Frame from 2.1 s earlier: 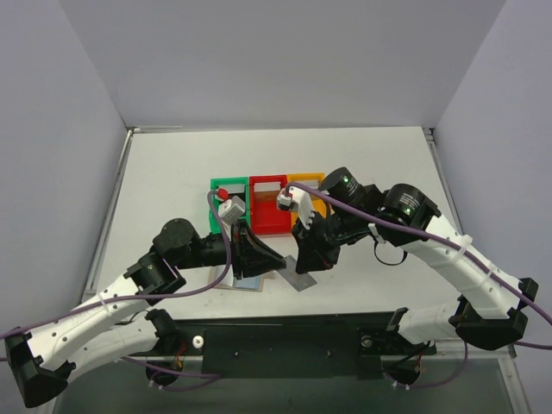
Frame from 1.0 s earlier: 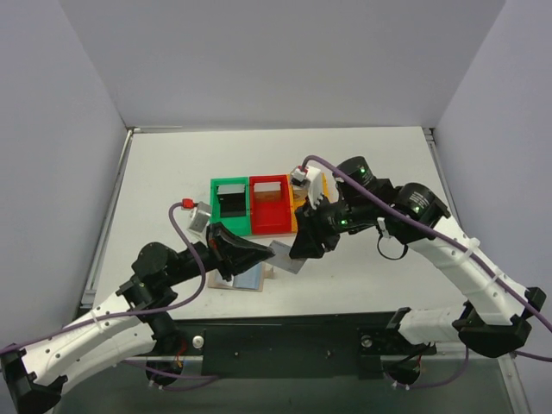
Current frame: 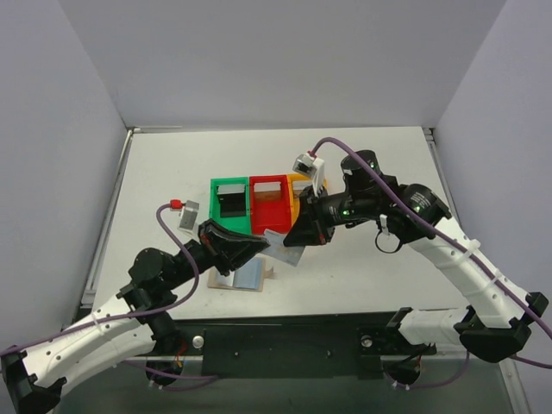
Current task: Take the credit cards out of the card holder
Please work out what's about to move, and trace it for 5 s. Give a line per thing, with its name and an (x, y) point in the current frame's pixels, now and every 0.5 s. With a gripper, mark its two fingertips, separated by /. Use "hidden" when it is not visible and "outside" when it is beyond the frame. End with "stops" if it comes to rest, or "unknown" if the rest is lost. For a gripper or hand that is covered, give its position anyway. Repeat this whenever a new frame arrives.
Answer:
silver credit card: (283, 248) (303, 220) (306, 210) (310, 200) (309, 198) (307, 193) (307, 193) (307, 195) (307, 199) (307, 199) hidden
robot's left gripper: (265, 239)/(266, 240) (230, 229)/(238, 235) (219, 235)/(227, 240) (222, 239)/(230, 243) (223, 244)/(231, 248) (227, 247)/(236, 251) (230, 247)/(240, 251) (231, 247)/(242, 251) (232, 248)/(242, 252) (227, 245)/(238, 248) (211, 245)/(226, 246)
robot's right gripper: (284, 243)/(285, 241) (304, 218)/(305, 216) (313, 202)/(314, 199) (309, 202)/(310, 200) (308, 201)/(309, 199) (308, 198)/(308, 196) (307, 192)/(307, 190) (307, 192)/(308, 189) (308, 188)/(309, 185) (298, 155)/(304, 146) (266, 223)/(291, 207)

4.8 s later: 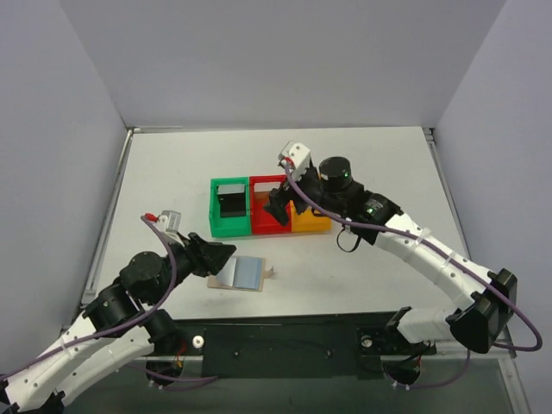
beige card holder with blue sleeves: (237, 273) (237, 273) (237, 273) (234, 273) (237, 273) (267, 272) (283, 260) (274, 268) (283, 284) (294, 291) (296, 292)
robot's left gripper: (220, 244)/(234, 246) (196, 251)/(211, 247) (194, 255)/(209, 251) (192, 256)/(207, 252) (195, 258)/(209, 254) (211, 259)/(225, 257) (239, 246)/(247, 250) (213, 242)/(221, 244) (217, 246)/(229, 246) (226, 252)/(239, 251) (224, 255)/(237, 254)
robot's right gripper: (264, 205)/(286, 178) (256, 253)/(284, 248) (257, 268)/(283, 268) (253, 271)/(266, 271) (263, 278)/(265, 278) (277, 262)/(279, 261) (286, 247)/(288, 245) (273, 255)/(274, 253) (300, 278)/(302, 277) (298, 271)/(322, 259) (282, 294)/(305, 278)

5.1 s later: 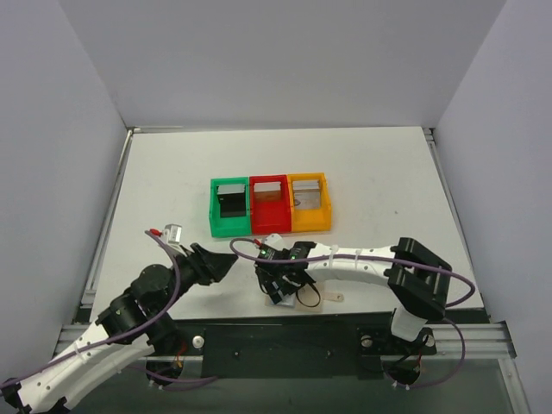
beige card holder with blue sleeves: (296, 292) (296, 290) (294, 279) (302, 277) (305, 277) (306, 276) (307, 276) (305, 280) (298, 266) (291, 255) (292, 255)
gold credit card: hidden hidden hidden hidden hidden hidden (291, 279) (292, 283) (286, 268) (277, 258) (277, 258)
robot's left gripper: (223, 256)/(236, 255) (222, 257)/(234, 256) (226, 262)/(239, 260) (231, 263)/(243, 261) (231, 264)/(243, 262) (229, 264)/(241, 262) (228, 265)/(240, 263) (231, 265)/(243, 263) (242, 262)/(253, 261) (248, 255)/(259, 254) (258, 251)/(263, 252)
robot's right gripper: (280, 296)/(303, 280) (290, 284)/(298, 280) (294, 267)/(297, 266) (302, 271)/(316, 267) (284, 273)/(304, 263) (285, 282)/(309, 270) (293, 279)/(305, 274) (304, 277)/(307, 276) (300, 261)/(302, 260) (293, 251)/(295, 250) (292, 251)/(294, 251)

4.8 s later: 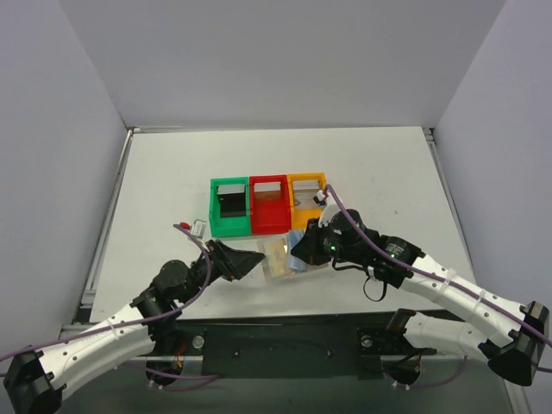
beige card holder with blue sleeves: (292, 254) (292, 256) (290, 256) (288, 255) (286, 254) (283, 253) (280, 237) stops
gold credit card: (276, 258) (278, 259) (276, 258) (274, 259) (272, 258) (268, 257) (263, 242) stops
robot's left gripper: (255, 253)/(263, 253) (259, 252)/(266, 253) (255, 254)/(262, 256) (257, 257)/(265, 259) (260, 253)/(263, 255) (261, 255)/(261, 255) (254, 241)/(254, 241) (252, 234)/(252, 234) (251, 236)/(251, 236) (254, 236)/(254, 236) (256, 237)/(256, 237)
robot's right gripper: (292, 251)/(294, 250) (292, 252)/(295, 251) (292, 251)/(294, 250) (289, 253)/(291, 252) (287, 251)/(289, 251) (282, 253)/(295, 248) (280, 247)/(297, 236) (259, 244)/(277, 239) (281, 230)/(297, 225) (270, 238)/(280, 230) (265, 240)/(275, 233)

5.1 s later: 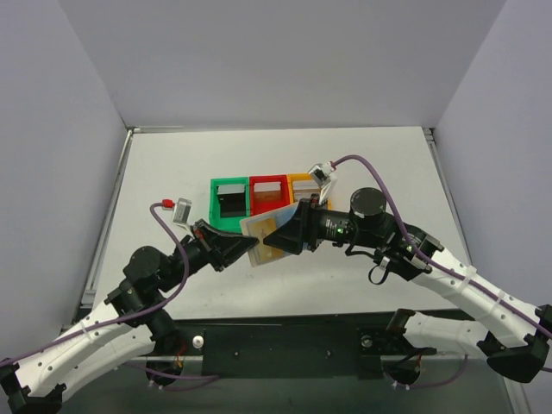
beige card holder with blue sleeves: (278, 234) (277, 233) (277, 235) (276, 238) (273, 240) (270, 239) (269, 236) (270, 237) (268, 238) stops
robot's left gripper: (256, 237)/(256, 237) (257, 236)/(257, 236) (256, 235)/(257, 236) (252, 235)/(253, 237) (250, 237)/(250, 237) (249, 237)/(249, 237) (249, 234)/(249, 234) (249, 234)/(249, 234) (247, 237)/(247, 237) stops
robot's right gripper: (264, 239)/(274, 233) (264, 238)/(269, 234) (265, 237)/(266, 236) (265, 239)/(266, 238) (265, 241)/(266, 240) (260, 240)/(265, 238) (256, 238)/(259, 237) stops

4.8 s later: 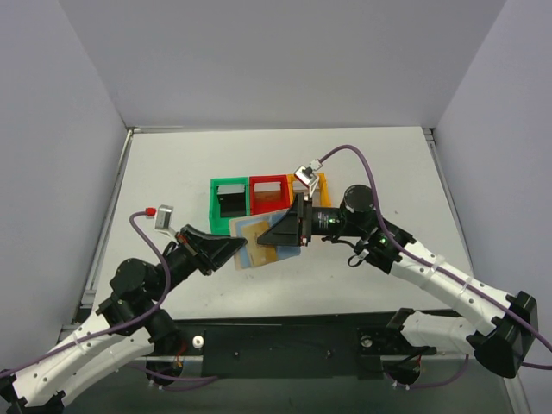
robot's left gripper: (244, 237)/(244, 237) (242, 236)/(243, 237) (245, 234)/(245, 235) (240, 234)/(240, 235) (243, 235)/(243, 235) (239, 234)/(239, 234) (232, 234)/(232, 234) (238, 231)/(238, 231) (242, 228)/(242, 228) (238, 227)/(238, 227) (234, 229)/(234, 229)
robot's right gripper: (258, 239)/(259, 239) (259, 239)/(260, 240) (259, 240)/(259, 240) (259, 240)/(259, 240) (258, 241)/(260, 241) (255, 242)/(257, 242) (255, 242)/(258, 243) (253, 242)/(255, 244) (251, 240)/(253, 241) (249, 233)/(251, 235) (249, 232)/(250, 234)

